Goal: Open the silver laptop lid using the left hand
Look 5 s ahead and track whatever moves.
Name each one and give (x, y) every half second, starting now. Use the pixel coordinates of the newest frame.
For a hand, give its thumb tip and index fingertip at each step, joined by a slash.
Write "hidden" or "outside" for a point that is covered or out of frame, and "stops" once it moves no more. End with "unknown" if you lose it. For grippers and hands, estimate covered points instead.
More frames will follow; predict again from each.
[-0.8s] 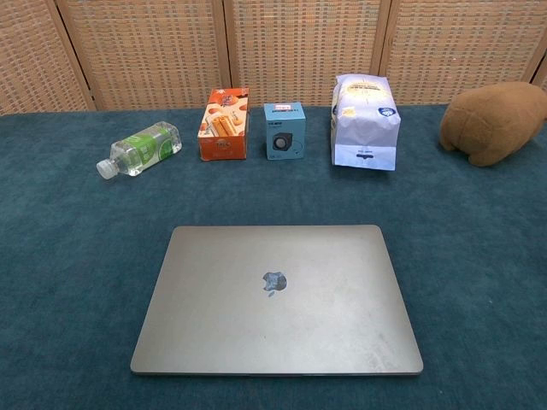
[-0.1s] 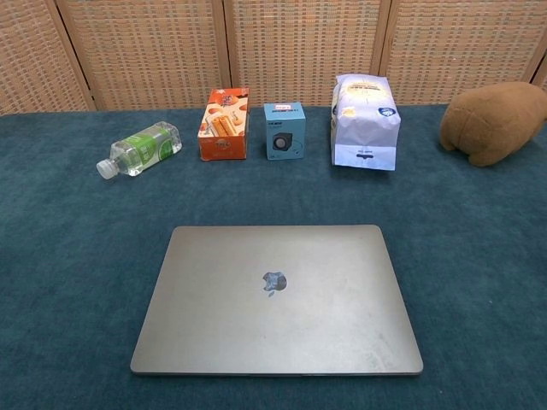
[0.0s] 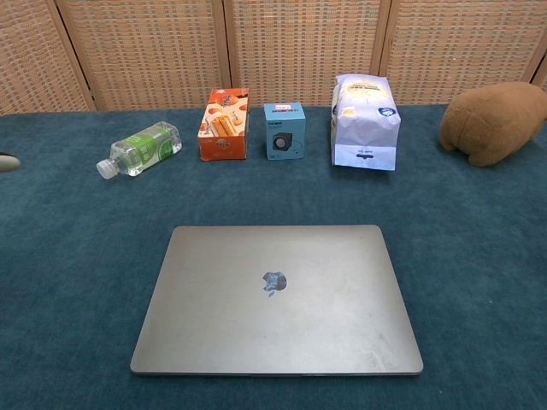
silver laptop: (277, 301) (277, 301) (277, 301) (277, 301) (277, 300) (279, 294) (283, 266) (287, 244) (290, 237) stops
left robot hand: (0, 290)/(20, 163) (126, 374)/(231, 251) (201, 391)/(303, 280) (253, 394)/(351, 291) (266, 384)/(357, 281) (280, 372)/(362, 278) (281, 307)/(356, 226) (283, 253)/(348, 177) (284, 230)/(340, 151) (280, 225)/(336, 147) (278, 217)/(333, 139)
right robot hand: outside outside outside outside outside outside outside outside outside (530, 259)/(475, 222) (476, 281)/(398, 266)

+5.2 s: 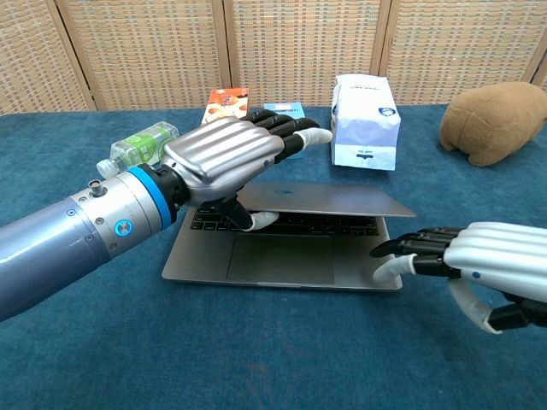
silver laptop: (287, 237) (286, 235) (285, 234) (289, 211) (291, 195) (293, 186) (295, 180) (296, 176) stops
left robot hand: (278, 215)/(332, 137) (276, 210)/(330, 132) (273, 196)/(326, 118) (285, 146)/(337, 68) (305, 119)/(352, 40) (313, 94)/(356, 16) (326, 79)/(367, 3) (332, 76)/(367, 4) (326, 72)/(356, 3) (318, 57)/(345, 1) (315, 38)/(342, 0)
right robot hand: (451, 283)/(374, 277) (411, 288)/(346, 286) (406, 294)/(344, 294) (405, 296)/(342, 298) (401, 296)/(338, 300) (398, 303)/(333, 307) (397, 309)/(331, 313) (398, 311)/(332, 316) (398, 308)/(333, 314) (399, 291)/(333, 296) (436, 221)/(368, 216)

